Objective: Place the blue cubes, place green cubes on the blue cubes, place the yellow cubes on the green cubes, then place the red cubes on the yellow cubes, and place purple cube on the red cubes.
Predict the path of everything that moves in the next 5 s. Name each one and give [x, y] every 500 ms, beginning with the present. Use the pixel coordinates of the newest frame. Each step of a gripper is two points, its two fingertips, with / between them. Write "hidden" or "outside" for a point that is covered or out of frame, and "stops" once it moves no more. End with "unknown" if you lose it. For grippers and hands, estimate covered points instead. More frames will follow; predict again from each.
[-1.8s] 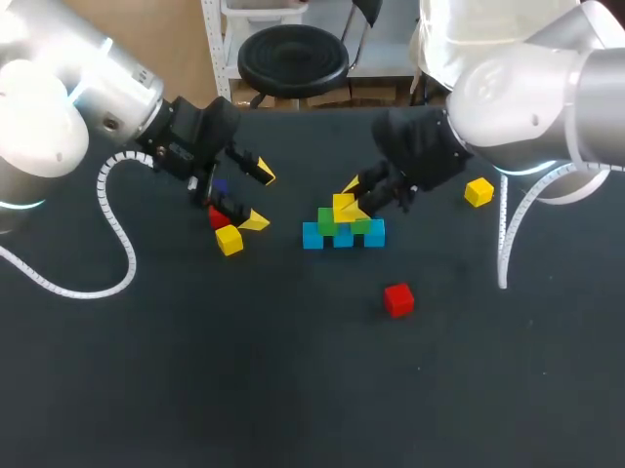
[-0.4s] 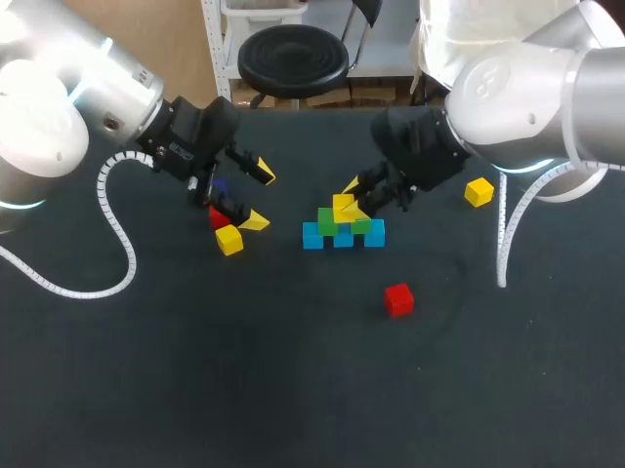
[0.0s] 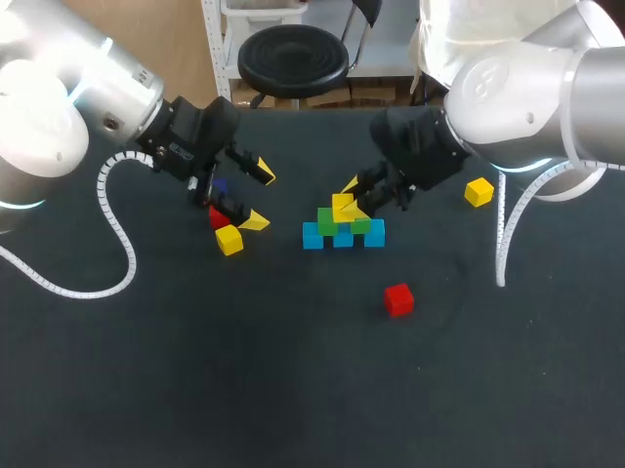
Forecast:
robot's right gripper: [346, 213]/[346, 199] [346, 212]/[347, 199] [345, 219]/[345, 193] [346, 221]/[344, 179] [403, 223]/[390, 175] [440, 229]/[427, 179] [460, 231]/[447, 182] [502, 218]/[480, 174] [505, 214]/[483, 171] [513, 201]/[486, 159] [493, 196]/[467, 160]

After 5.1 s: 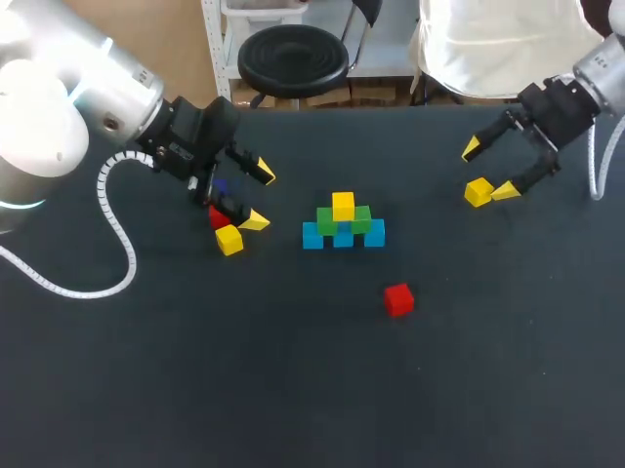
yellow cube: [478, 192] [478, 192] [477, 191] [468, 183] [453, 177] [445, 176] [438, 176] [413, 177] [400, 179] [390, 187] [375, 198]
robot's right gripper: [491, 196]/[465, 160] [489, 205]/[464, 174] [482, 197]/[472, 186] [471, 185]/[463, 174] [454, 179]/[447, 169] [444, 179]/[437, 167] [444, 180]/[439, 167] [403, 180]/[399, 165] [397, 184]/[396, 167] [390, 191]/[389, 174] [374, 202]/[373, 187]

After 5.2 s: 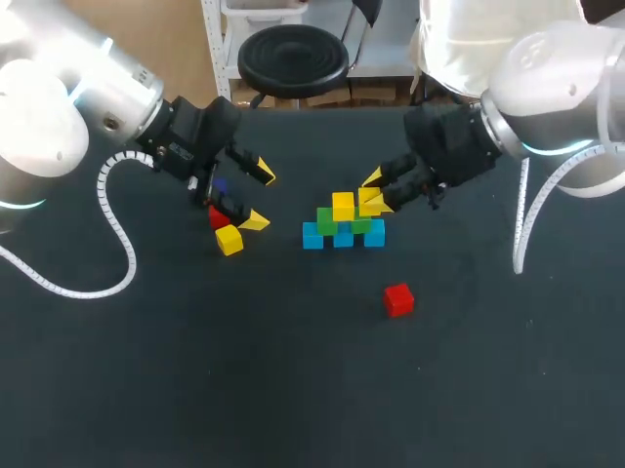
robot's left gripper: [271, 182]/[265, 223] [271, 182]/[265, 223] [271, 182]/[265, 223] [271, 182]/[265, 223] [271, 182]/[265, 223] [271, 182]/[265, 223] [271, 182]/[265, 223] [271, 182]/[265, 223] [271, 182]/[265, 223] [271, 181]/[265, 223] [216, 197]/[225, 237]
robot's right gripper: [368, 206]/[367, 191] [367, 206]/[365, 191] [365, 207]/[364, 193] [365, 208]/[364, 194] [364, 208]/[363, 194] [363, 207]/[362, 193] [363, 215]/[361, 185] [377, 214]/[372, 169] [411, 221]/[405, 172] stops

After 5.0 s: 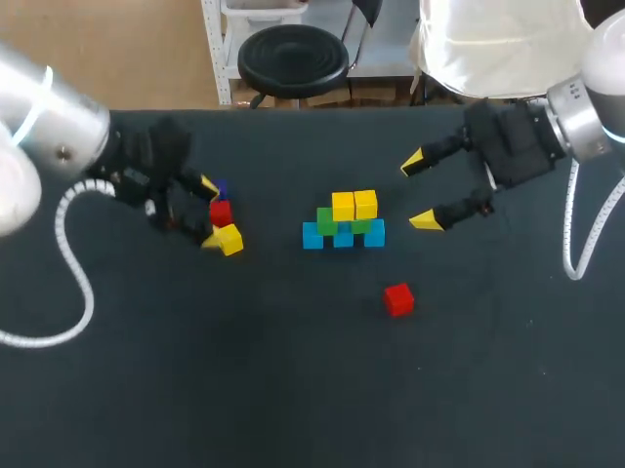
yellow cube: [229, 240] [229, 240] [229, 240] [229, 240] [229, 240] [232, 245] [241, 254] [263, 236] [271, 230] [276, 226] [280, 220]
robot's left gripper: [216, 197]/[225, 237] [221, 225]/[238, 271] [215, 228]/[234, 267] [211, 231]/[232, 267] [220, 229]/[239, 264] [228, 239]/[240, 261] [238, 249]/[244, 262] [263, 231]/[265, 247] [275, 221]/[276, 236] [275, 220]/[276, 236] [279, 213]/[280, 229]

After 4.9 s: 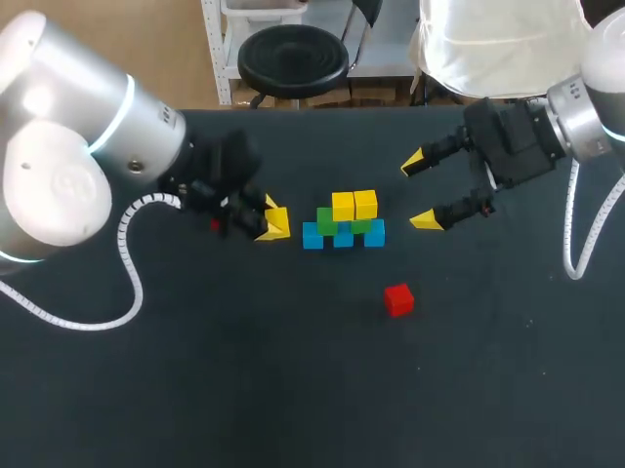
yellow cube: [277, 223] [290, 209] [309, 204] [311, 204] [312, 205] [313, 205] [316, 203] [318, 205] stops
robot's left gripper: [277, 216]/[278, 232] [290, 202]/[291, 218] [308, 197]/[309, 212] [312, 198]/[313, 213] [311, 199]/[312, 214] [311, 199]/[313, 214] [316, 198]/[318, 213] stops

